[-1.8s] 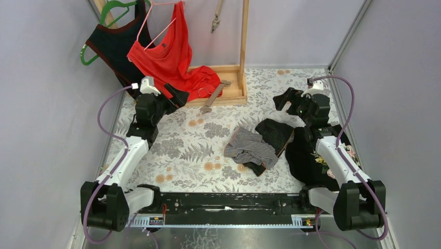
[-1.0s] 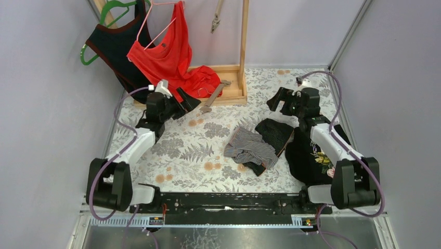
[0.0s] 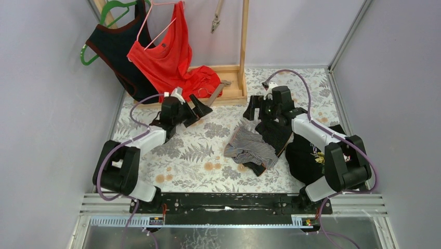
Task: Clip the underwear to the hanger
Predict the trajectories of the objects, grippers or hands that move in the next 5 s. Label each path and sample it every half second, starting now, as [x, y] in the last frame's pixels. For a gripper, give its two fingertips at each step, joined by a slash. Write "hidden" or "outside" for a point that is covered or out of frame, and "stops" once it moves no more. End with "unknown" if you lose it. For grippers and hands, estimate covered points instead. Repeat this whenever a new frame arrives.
striped grey underwear: [250, 148] [250, 148] [250, 148] [250, 148] [250, 148] [250, 148] [250, 148] [248, 141] [249, 136] [250, 131] [250, 130]
robot's left gripper: [201, 117]/[212, 110] [197, 114]/[208, 107] [196, 116]/[207, 108] [196, 116]/[207, 109] [196, 117]/[207, 109] [195, 117]/[207, 110] [195, 118]/[207, 111] [195, 118]/[207, 111] [193, 117]/[205, 110] [189, 116]/[202, 109] [189, 112]/[202, 105]
robot's right gripper: [243, 115]/[258, 115] [228, 136]/[239, 132] [228, 147]/[238, 142] [234, 146]/[238, 144] [233, 141]/[240, 138] [228, 143]/[239, 138] [233, 142]/[235, 141] [244, 111]/[245, 111] [258, 103]/[259, 102] [257, 90]/[273, 88] [226, 117]/[241, 109]

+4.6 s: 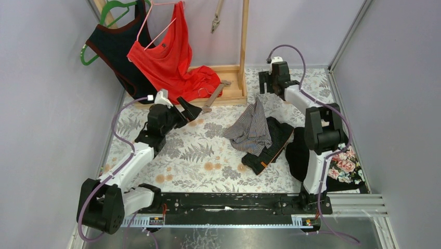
robot's left gripper: [188, 116]/[202, 109] [189, 113]/[202, 106] [192, 114]/[202, 105] [206, 124]/[205, 112] [207, 118]/[203, 106] [205, 115]/[201, 106] stops
robot's right gripper: [261, 87]/[277, 86] [228, 129]/[241, 120] [232, 136]/[244, 126] stops

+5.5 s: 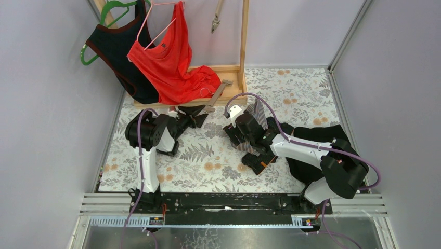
robot's right gripper: [232, 135]/[245, 126] [232, 135]/[245, 126] [232, 135]/[245, 126] [231, 137]/[244, 127] [229, 140]/[240, 130] [230, 141]/[237, 134] [230, 141]/[236, 134] [232, 137]/[233, 136] [230, 132]/[231, 131] [223, 133]/[232, 125] [223, 139]/[231, 128]

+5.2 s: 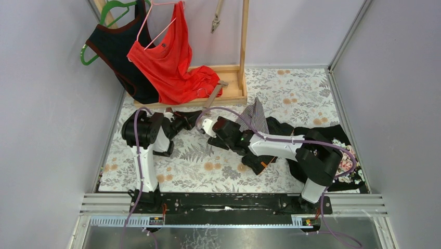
wooden clip hanger: [213, 96] [213, 96] [213, 96] [213, 96] [212, 96] [212, 96] [212, 96] [212, 96] [217, 98] [221, 100] [221, 101]
robot's right gripper: [222, 140]/[230, 126] [226, 143]/[230, 127] [226, 138]/[229, 124] [228, 135]/[231, 126] [224, 135]/[227, 129] [224, 142]/[231, 129] [225, 139]/[230, 130] [228, 136]/[230, 133] [229, 129]/[232, 126] [229, 125]/[232, 123] [227, 125]/[228, 125]

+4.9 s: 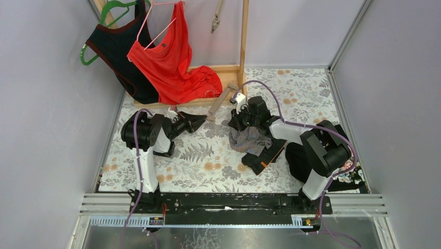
wooden clip hanger: [221, 100] [220, 101] [221, 101] [222, 102] [222, 102] [223, 102] [224, 101] [225, 100] [222, 100] [216, 99] [212, 99]
robot's left gripper: [206, 116]/[206, 116] [206, 116]/[206, 116] [206, 116]/[206, 116] [207, 116]/[207, 116] [207, 116]/[207, 115] [208, 115]/[208, 115] [209, 115]/[209, 115] [210, 115]/[210, 115] [209, 115]/[209, 115] [200, 112]/[200, 111] [197, 112]/[197, 112]
robot's right gripper: [228, 125]/[228, 125] [224, 122]/[224, 122] [225, 117]/[225, 117] [220, 119]/[220, 119] [219, 121]/[219, 121] [220, 125]/[220, 125] [221, 125]/[221, 125] [219, 129]/[219, 129] [226, 123]/[226, 123] [222, 128]/[222, 128] [216, 142]/[219, 138]

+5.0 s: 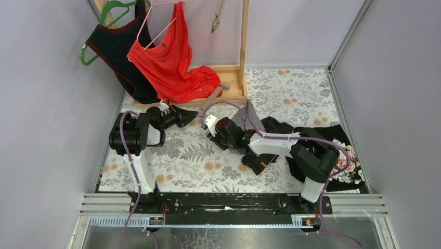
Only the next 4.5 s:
robot's right gripper: [216, 143]/[219, 139] [208, 130]/[217, 122] [217, 136]/[226, 129] [223, 132]/[235, 126] [230, 122]/[243, 118] [217, 114]/[229, 106] [217, 130]/[226, 121] [221, 129]/[228, 120] [226, 127]/[232, 118] [227, 125]/[232, 117]

